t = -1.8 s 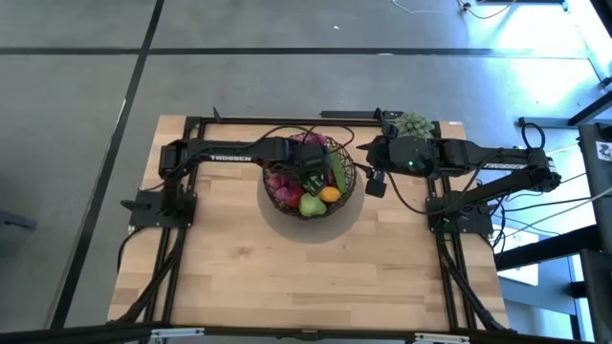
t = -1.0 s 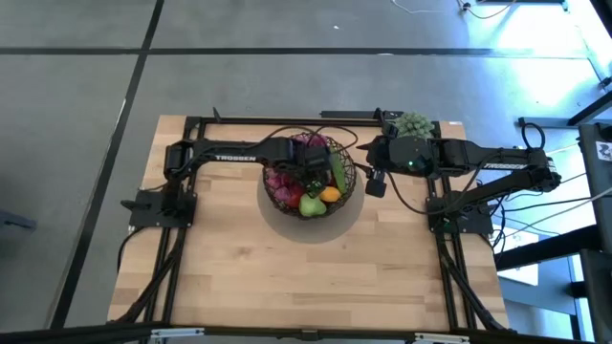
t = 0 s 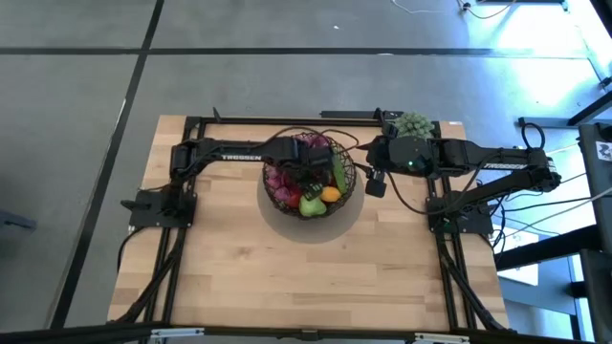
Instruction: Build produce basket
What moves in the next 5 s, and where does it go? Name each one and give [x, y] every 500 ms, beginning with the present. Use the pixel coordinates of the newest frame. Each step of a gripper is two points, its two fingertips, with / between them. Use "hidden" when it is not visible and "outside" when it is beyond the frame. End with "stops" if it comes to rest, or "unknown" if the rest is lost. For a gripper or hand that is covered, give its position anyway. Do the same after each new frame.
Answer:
robot's left gripper: [303, 174]/[307, 179] [305, 177]/[308, 181] [304, 181]/[308, 186] [302, 180]/[305, 186] [299, 172]/[303, 178] [295, 173]/[297, 180] [285, 162]/[287, 168] [267, 166]/[267, 166] [242, 167]/[242, 167] [228, 171]/[228, 171] [219, 172]/[219, 172]
robot's right gripper: [353, 163]/[357, 148] [353, 163]/[357, 148] [353, 163]/[356, 148] [352, 163]/[356, 148] [353, 162]/[357, 147] [368, 164]/[370, 148] [372, 181]/[369, 165] [376, 168]/[375, 167] [403, 161]/[403, 160] [421, 162]/[421, 162] [421, 166]/[421, 166]

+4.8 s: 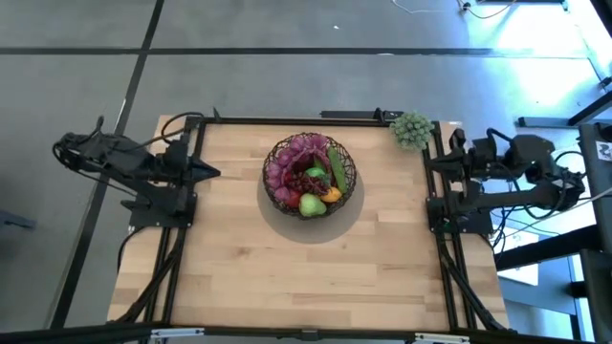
robot's left gripper: [223, 173]/[223, 173] [216, 173]/[216, 173] [211, 179]/[211, 179] [220, 188]/[220, 188] [231, 195]/[231, 195] [238, 202]/[238, 202] stops
robot's right gripper: [423, 163]/[423, 163] [421, 169]/[421, 169] [420, 172]/[420, 172] [407, 179]/[407, 179] [394, 186]/[394, 186] [389, 190]/[389, 190] stops

